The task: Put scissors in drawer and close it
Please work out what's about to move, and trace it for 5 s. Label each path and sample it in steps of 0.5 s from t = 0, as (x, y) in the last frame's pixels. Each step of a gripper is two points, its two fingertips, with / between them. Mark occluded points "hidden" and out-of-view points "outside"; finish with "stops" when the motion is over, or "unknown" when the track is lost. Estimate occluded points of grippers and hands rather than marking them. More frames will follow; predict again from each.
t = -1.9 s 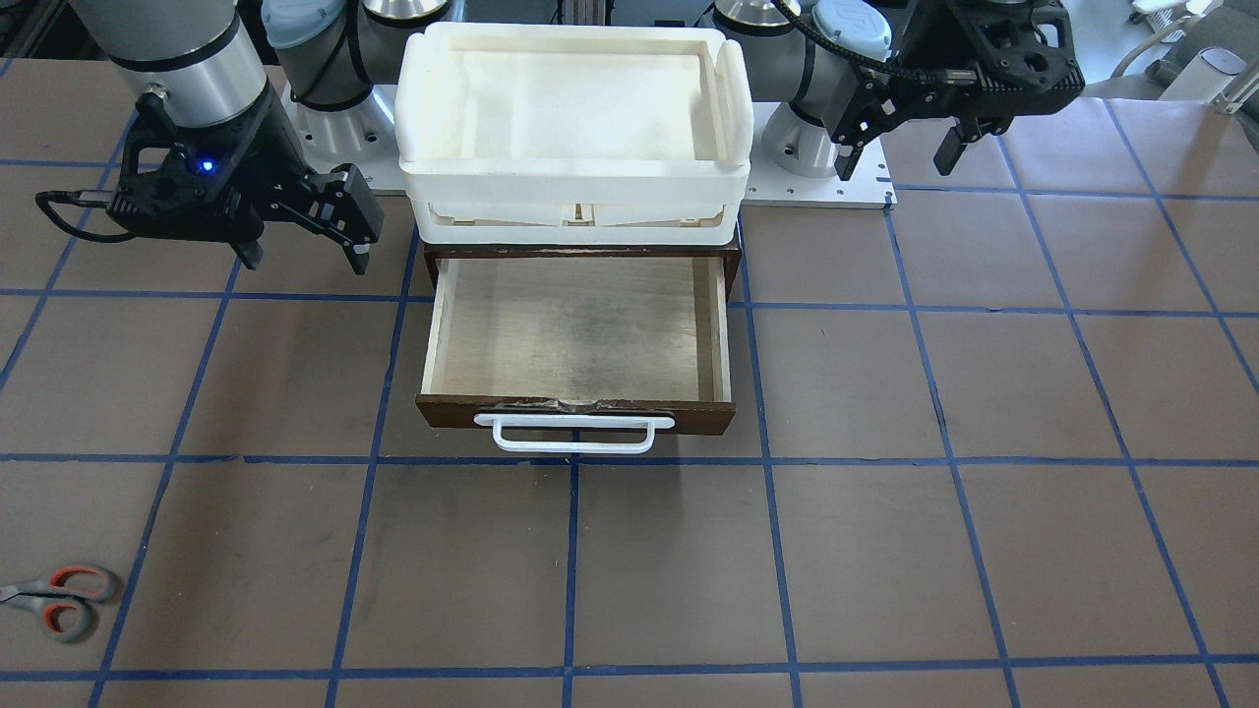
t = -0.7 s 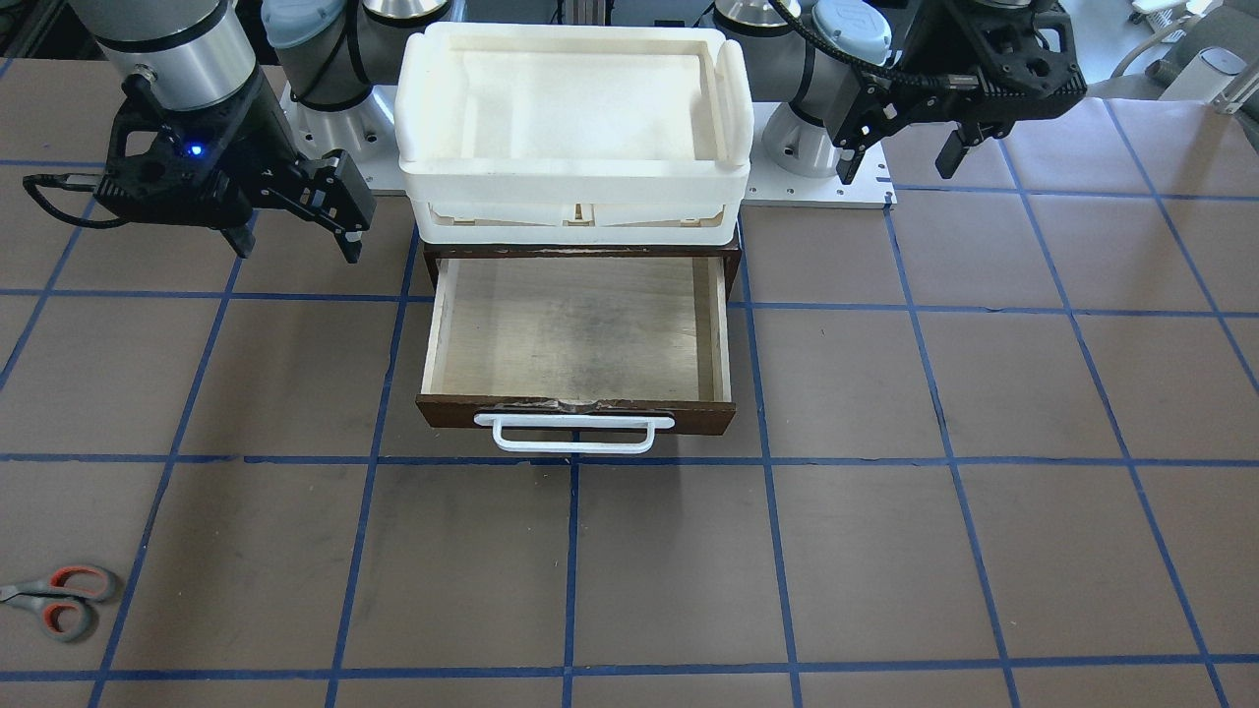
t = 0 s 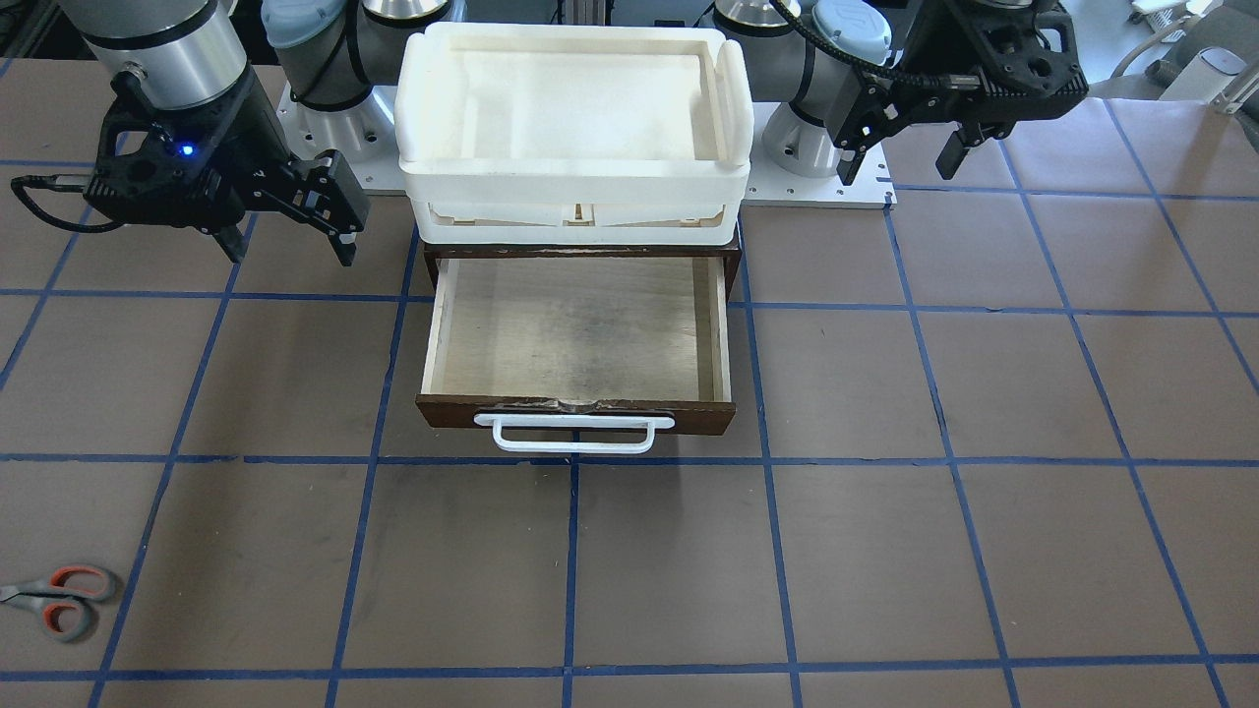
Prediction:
robot's right gripper: (357, 259)/(261, 256) (355, 263)/(259, 261) (338, 274)/(239, 280) (244, 307)/(144, 337) (159, 359)/(71, 417) (93, 414)/(27, 488) (54, 439)/outside (29, 489)/outside (42, 517)/(10, 593) (68, 524)/(42, 597) (78, 525)/(54, 596)

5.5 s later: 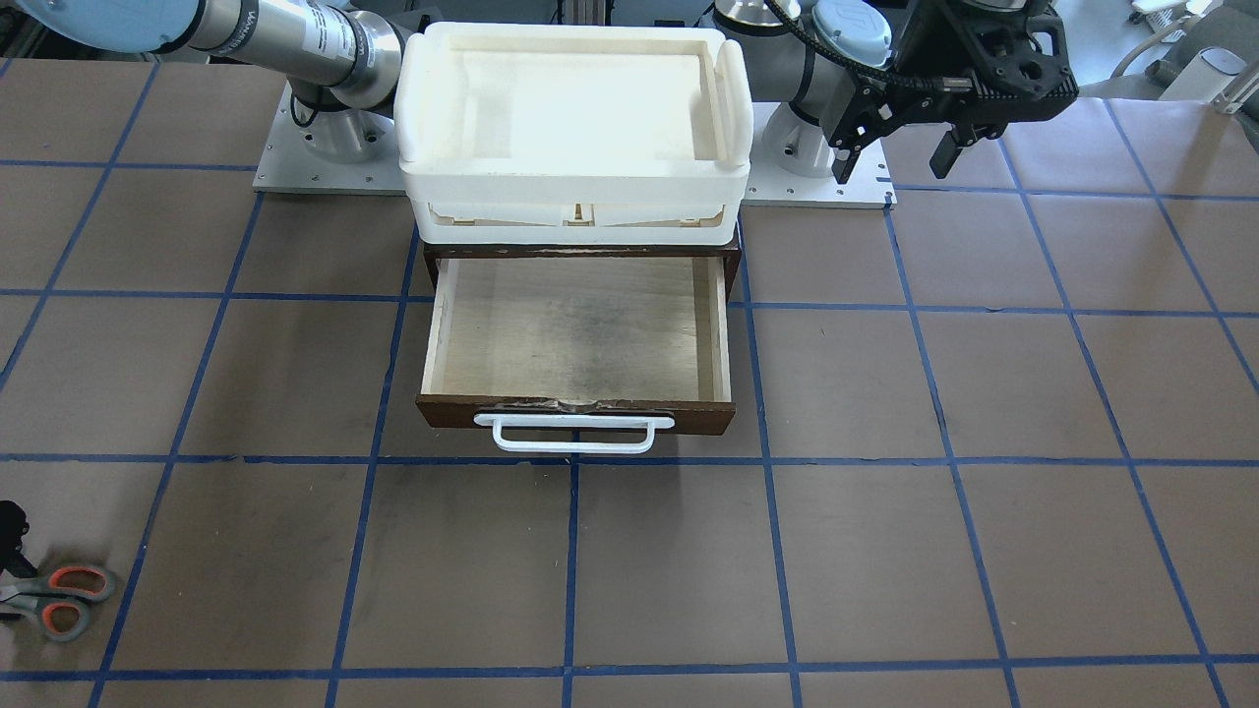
orange and grey scissors: (35, 598) (32, 596) (48, 564) (66, 528) (224, 473) (384, 418) (518, 369) (559, 345) (563, 334) (569, 335) (574, 336)
robot's right gripper: (76, 539)/(60, 587) (63, 552)/(55, 576) (29, 539)/(20, 564) (71, 504)/(66, 531) (245, 435)/(244, 462) (419, 383)/(420, 409) (507, 344)/(510, 368) (549, 318)/(553, 342) (558, 304)/(558, 328) (556, 300)/(556, 323) (567, 301)/(567, 324)

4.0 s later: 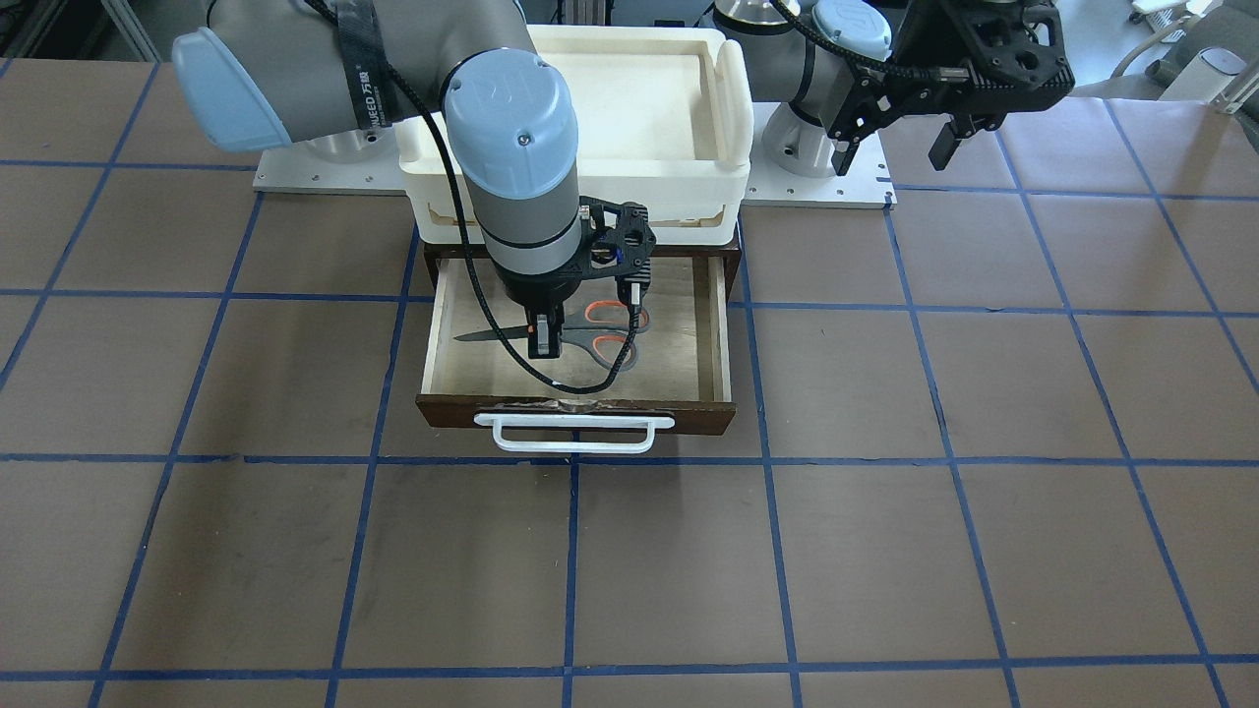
orange and grey scissors: (563, 334) (568, 335) (574, 336) (579, 338) (583, 344) stops
robot's left gripper: (934, 156)/(844, 163) (936, 155)/(845, 163) (935, 155)/(844, 163) (936, 154)/(845, 162) (934, 152)/(843, 160) (949, 162)/(856, 170) (948, 204)/(852, 210) (872, 301)/(772, 300) (777, 386)/(682, 378) (732, 461)/(641, 456) (706, 487)/(620, 488)
robot's right gripper: (558, 304)/(558, 328) (556, 300)/(556, 323) (567, 301)/(566, 324) (576, 300)/(576, 324) (575, 280)/(572, 337) (522, 278)/(466, 345) (440, 325)/(345, 354) (395, 354)/(295, 364) (377, 351)/(275, 356) (375, 333)/(275, 330) (378, 307)/(279, 304)

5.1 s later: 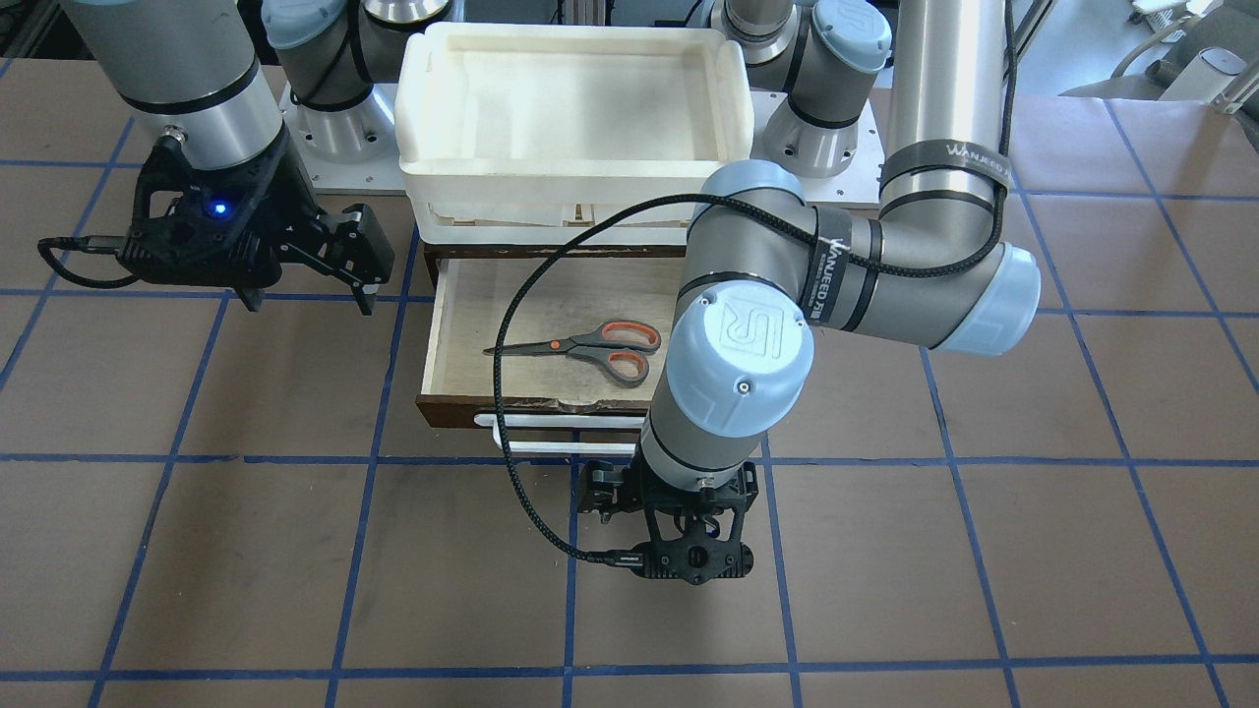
orange and grey scissors: (586, 348) (586, 348) (586, 348) (586, 348) (586, 345) (586, 340) (586, 336) (587, 323) (590, 310) (592, 298) (591, 287)
wooden drawer with white handle: (576, 348) (576, 348) (576, 348) (576, 348) (577, 345) (579, 340) (580, 336) (583, 325) (586, 313) (588, 302) (586, 291)
robot's left gripper: (701, 492)/(616, 493) (676, 492)/(594, 494) (664, 483)/(586, 486) (659, 463)/(582, 465) (658, 449)/(582, 452) (661, 438)/(584, 440) (662, 428)/(585, 431) (667, 411)/(591, 414) (673, 394)/(598, 396) (677, 375)/(602, 378) (681, 352)/(607, 354)

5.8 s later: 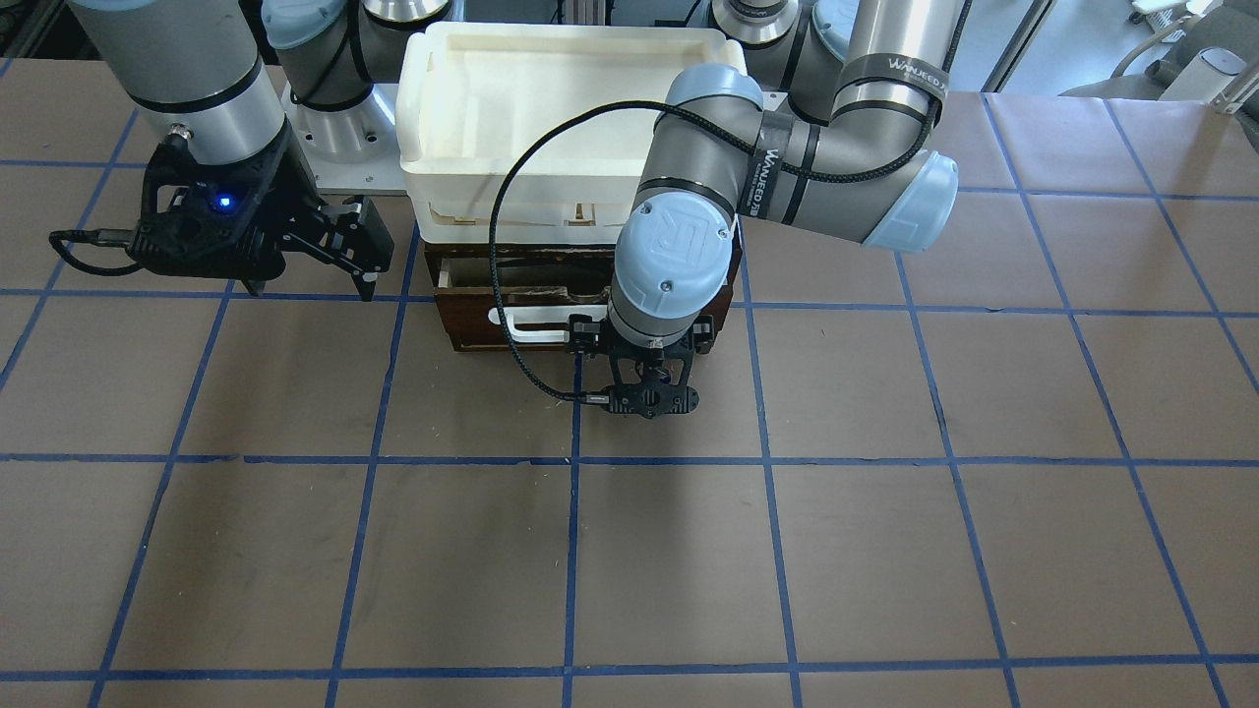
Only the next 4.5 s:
wooden drawer with white handle: (584, 273) (584, 264) (584, 255) stops
robot's left gripper: (676, 320)/(602, 321) (680, 301)/(606, 302) (679, 295)/(606, 296) (673, 294)/(601, 293) (683, 307)/(607, 307) (786, 304)/(701, 313) (859, 246)/(763, 254) (890, 239)/(791, 243) (894, 228)/(794, 230) (892, 224)/(793, 226)

